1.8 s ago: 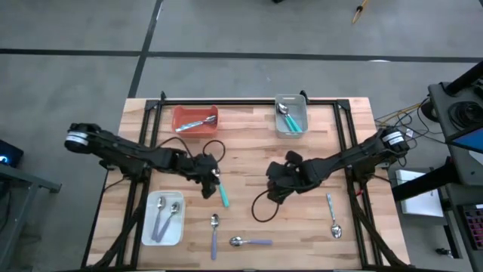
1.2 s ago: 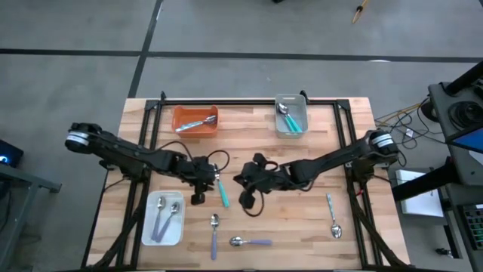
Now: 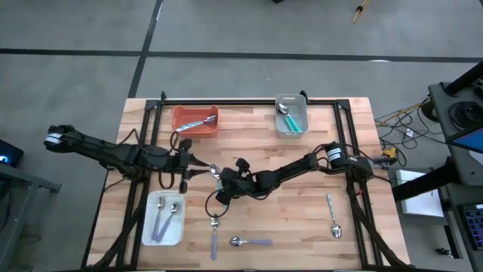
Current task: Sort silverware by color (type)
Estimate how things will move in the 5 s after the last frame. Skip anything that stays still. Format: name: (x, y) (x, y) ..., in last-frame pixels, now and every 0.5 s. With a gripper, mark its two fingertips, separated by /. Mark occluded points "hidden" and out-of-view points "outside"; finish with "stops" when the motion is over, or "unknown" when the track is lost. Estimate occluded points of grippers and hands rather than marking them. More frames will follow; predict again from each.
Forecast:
teal-handled spoon: (220, 185) (220, 185) (221, 185) (221, 183) (220, 181) (220, 181) (224, 178) (232, 179) (235, 178) (238, 178) (240, 178)
robot's right gripper: (220, 175)/(221, 175) (219, 175)/(219, 174) (216, 178)/(221, 171) (217, 179)/(222, 172) (216, 179)/(222, 172) (217, 180)/(223, 172) (223, 178)/(228, 171) (226, 177)/(230, 170) (229, 174)/(229, 173) (229, 174)/(229, 173) (237, 175)/(237, 175)

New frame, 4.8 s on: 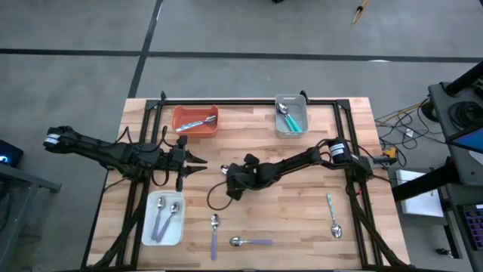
teal-handled spoon: (239, 178) (242, 177) (245, 170) (249, 174) (251, 164) (272, 134) (287, 118) (289, 117) stops
robot's left gripper: (207, 163)/(207, 167) (208, 163)/(207, 167) (208, 163)/(207, 166) (208, 163)/(207, 166) (208, 163)/(208, 166) (208, 160)/(208, 163) (206, 147)/(207, 151) (204, 141)/(206, 144) stops
robot's right gripper: (234, 174)/(235, 173) (239, 171)/(239, 170) (239, 163)/(240, 162) (243, 169)/(244, 169) (243, 163)/(244, 163) (255, 132)/(256, 131) (283, 106)/(284, 105) (287, 108)/(288, 108) stops

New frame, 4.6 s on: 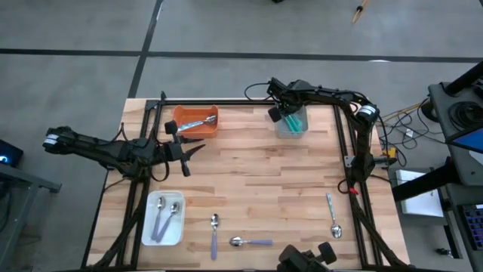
robot's left gripper: (204, 140)/(205, 143) (204, 140)/(205, 143) (204, 140)/(205, 143) (204, 140)/(205, 144) (204, 140)/(205, 144) (204, 139)/(206, 143) (204, 138)/(206, 142) (207, 144)/(208, 147) (216, 157)/(217, 160) (223, 182)/(223, 184) (214, 200)/(215, 202)
robot's right gripper: (288, 111)/(288, 111) (287, 111)/(288, 110) (286, 111)/(288, 110) (285, 111)/(289, 109) (279, 108)/(283, 106) (263, 131)/(266, 127) (266, 149)/(268, 144) (270, 154)/(272, 149) (266, 160)/(267, 155) stops

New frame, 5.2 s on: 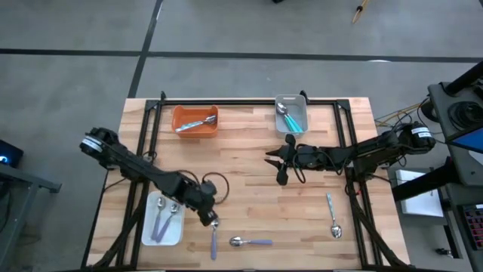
purple-handled spoon: (214, 236) (214, 236) (214, 236) (214, 236) (214, 236) (215, 237) (213, 236) (212, 234) (202, 223) (198, 216) (203, 217)
robot's left gripper: (209, 207)/(210, 210) (214, 214)/(215, 217) (213, 222)/(215, 224) (208, 226)/(213, 231) (211, 223)/(218, 228) (210, 229)/(217, 233) (211, 228)/(214, 230) (215, 225)/(215, 225) (220, 219)/(220, 219) (184, 205)/(184, 205) (193, 213)/(193, 213)

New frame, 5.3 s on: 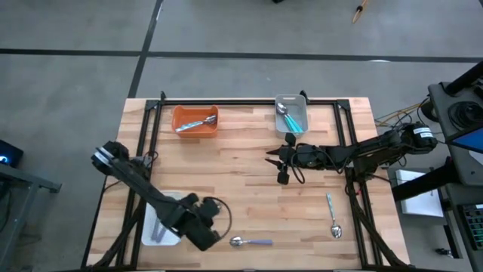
robot's left gripper: (211, 220)/(211, 220) (212, 211)/(213, 213) (211, 211)/(211, 214) (210, 209)/(211, 217) (208, 210)/(210, 217) (210, 214)/(210, 214) (214, 211)/(214, 211) stops

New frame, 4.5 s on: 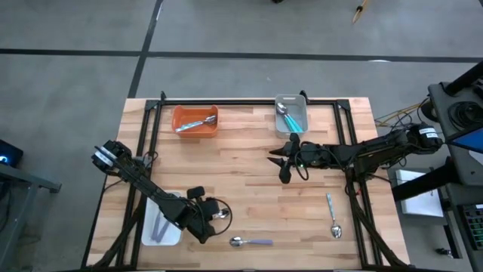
robot's left gripper: (214, 210)/(214, 210) (215, 210)/(215, 210) (216, 205)/(216, 205) (216, 211)/(216, 211) (216, 214)/(217, 220) (216, 213)/(218, 222) (216, 214)/(219, 222) (214, 213)/(214, 213) (217, 209)/(217, 209) stops

